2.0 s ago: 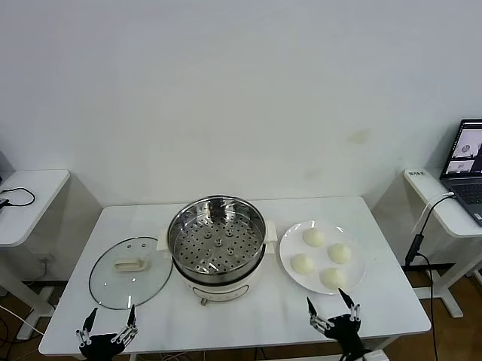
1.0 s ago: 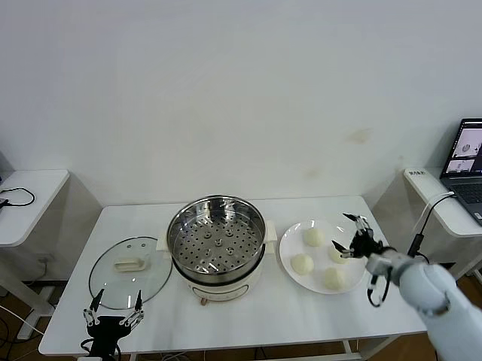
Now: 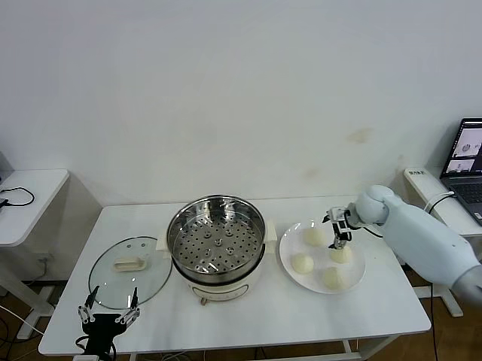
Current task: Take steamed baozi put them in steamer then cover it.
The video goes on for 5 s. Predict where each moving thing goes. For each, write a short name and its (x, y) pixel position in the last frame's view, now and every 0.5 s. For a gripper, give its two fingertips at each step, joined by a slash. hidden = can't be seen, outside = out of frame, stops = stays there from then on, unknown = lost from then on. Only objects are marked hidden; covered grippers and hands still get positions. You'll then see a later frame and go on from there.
white baozi: (314, 237) (314, 237) (313, 236) (304, 225) (289, 207) (273, 189) (235, 200) (220, 215) (217, 218) stops
robot's left gripper: (99, 286)/(136, 288) (97, 285)/(134, 287) (95, 285)/(133, 287) (95, 287)/(132, 289) (96, 285)/(133, 287) (95, 283)/(132, 285) (91, 281)/(129, 282) (90, 278)/(128, 279) (90, 277)/(128, 278) (90, 277)/(128, 279) (95, 272)/(133, 275)
robot's right gripper: (324, 226)/(328, 249) (315, 223)/(319, 246) (313, 227)/(315, 244) (314, 226)/(316, 241) (308, 202)/(311, 218) (261, 176)/(266, 194) (220, 199)/(232, 214) (211, 212)/(227, 223) (205, 213)/(224, 223) (206, 204)/(229, 218) (239, 187)/(256, 212)

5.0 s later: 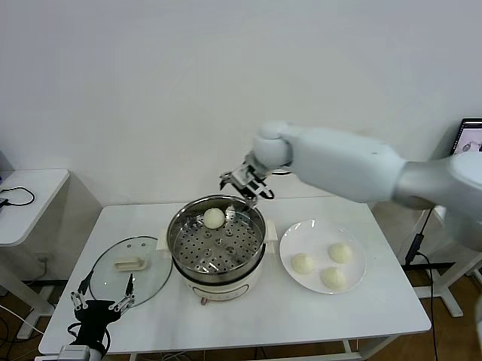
white baozi: (303, 264) (303, 264) (303, 264) (303, 264) (303, 264) (303, 258) (304, 251) (283, 234) (248, 209) (219, 213) (194, 238)
robot's left gripper: (95, 272)/(133, 275) (94, 268)/(132, 272) (88, 270)/(126, 273) (84, 271)/(123, 274) (85, 272)/(123, 274) (85, 271)/(123, 274) (85, 269)/(124, 272) (88, 266)/(127, 269) (84, 264)/(123, 267) (80, 262)/(119, 265) (78, 262)/(118, 264)
robot's right gripper: (239, 187)/(256, 212) (295, 206)/(307, 232) (304, 233)/(315, 259) (303, 246)/(313, 271) (300, 253)/(309, 277) (299, 254)/(306, 273) (302, 247)/(307, 263) (294, 202)/(299, 220) (245, 187)/(249, 207) (204, 215)/(207, 234) (195, 230)/(196, 250)

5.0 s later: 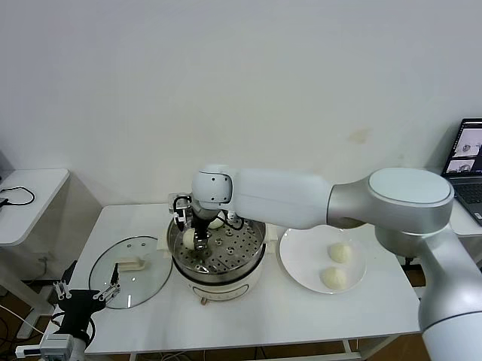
white baozi: (334, 278) (334, 278) (334, 278) (334, 278) (334, 278) (334, 278) (334, 278) (333, 277) (333, 276) (335, 268) (322, 230)
robot's left gripper: (78, 262)/(118, 264) (79, 262)/(118, 264) (77, 262)/(118, 265) (80, 260)/(120, 263) (87, 261)/(126, 265) (89, 266)/(128, 270) (86, 269)/(125, 272) (85, 269)/(123, 272) (85, 269)/(124, 272) (84, 267)/(123, 270) (85, 264)/(124, 268)
robot's right gripper: (195, 230)/(196, 250) (194, 228)/(195, 247) (197, 219)/(201, 246) (237, 200)/(246, 227) (309, 217)/(319, 244) (335, 246)/(347, 273) (331, 263)/(341, 289) (329, 264)/(337, 287) (330, 267)/(337, 286) (332, 259)/(338, 276) (317, 215)/(323, 233)

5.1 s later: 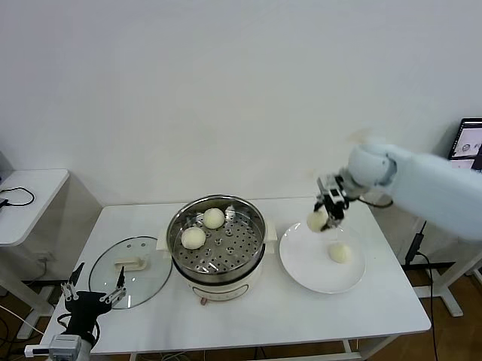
white baozi: (319, 221) (270, 207) (228, 226) (211, 246) (212, 255) stops
robot's left gripper: (85, 264)/(124, 268) (81, 263)/(121, 266) (73, 260)/(114, 263) (72, 260)/(113, 262) (73, 261)/(114, 263) (74, 261)/(115, 263) (76, 257)/(117, 259) (85, 254)/(124, 258) (86, 258)/(125, 262) (78, 262)/(118, 266) (75, 263)/(114, 267)
robot's right gripper: (312, 205)/(318, 223) (258, 199)/(267, 218) (215, 221)/(229, 236) (201, 244)/(220, 253) (201, 252)/(221, 259) (196, 252)/(225, 262) (207, 223)/(235, 238) (275, 203)/(291, 228) (336, 222)/(346, 248) (345, 238)/(352, 263) (342, 241)/(347, 264)

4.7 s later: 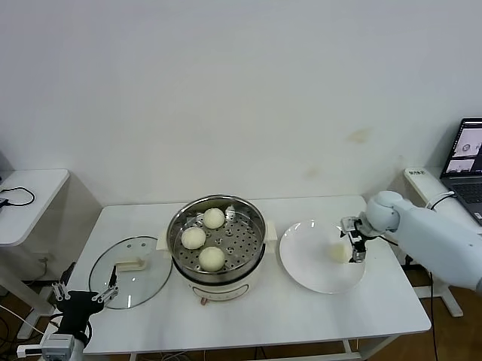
white baozi: (340, 253) (339, 252) (337, 250) (331, 218) (291, 193) (240, 210) (238, 227) (238, 235) stops
robot's left gripper: (77, 263)/(116, 267) (75, 263)/(115, 266) (74, 262)/(114, 265) (78, 258)/(117, 262) (79, 256)/(119, 260) (78, 256)/(118, 259) (76, 254)/(116, 258) (77, 255)/(117, 259) (79, 254)/(118, 257) (80, 255)/(119, 257) (83, 260)/(121, 265)
robot's right gripper: (343, 238)/(349, 262) (340, 242)/(344, 262) (339, 242)/(342, 258) (330, 207)/(333, 225) (287, 185)/(291, 205) (243, 202)/(244, 223) (242, 221)/(243, 240) (243, 223)/(243, 245) (243, 210)/(243, 237) (246, 186)/(235, 214) (289, 166)/(263, 186)

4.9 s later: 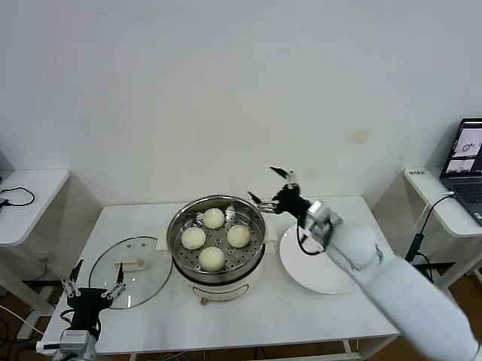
glass lid with cream handle: (131, 272) (131, 272) (131, 272) (131, 272) (131, 272) (131, 272) (131, 271) (128, 269) (123, 267) (109, 252) (96, 236)
robot's left gripper: (84, 260)/(122, 264) (75, 258)/(106, 272) (102, 260)/(113, 278) (116, 254)/(122, 273) (123, 247)/(128, 266) (125, 241)/(128, 260) (125, 241)/(127, 257) (127, 249)/(127, 253) (122, 245)/(122, 247) (94, 234)/(95, 236) (87, 210)/(88, 212)
robot's right gripper: (275, 167)/(251, 188) (361, 193)/(329, 201) (411, 228)/(374, 230) (425, 245)/(387, 245) (434, 253)/(394, 253) (434, 257)/(394, 256) (431, 259)/(393, 258) (426, 261)/(388, 260) (424, 259)/(386, 259) (416, 257)/(379, 259) (409, 257)/(373, 259)

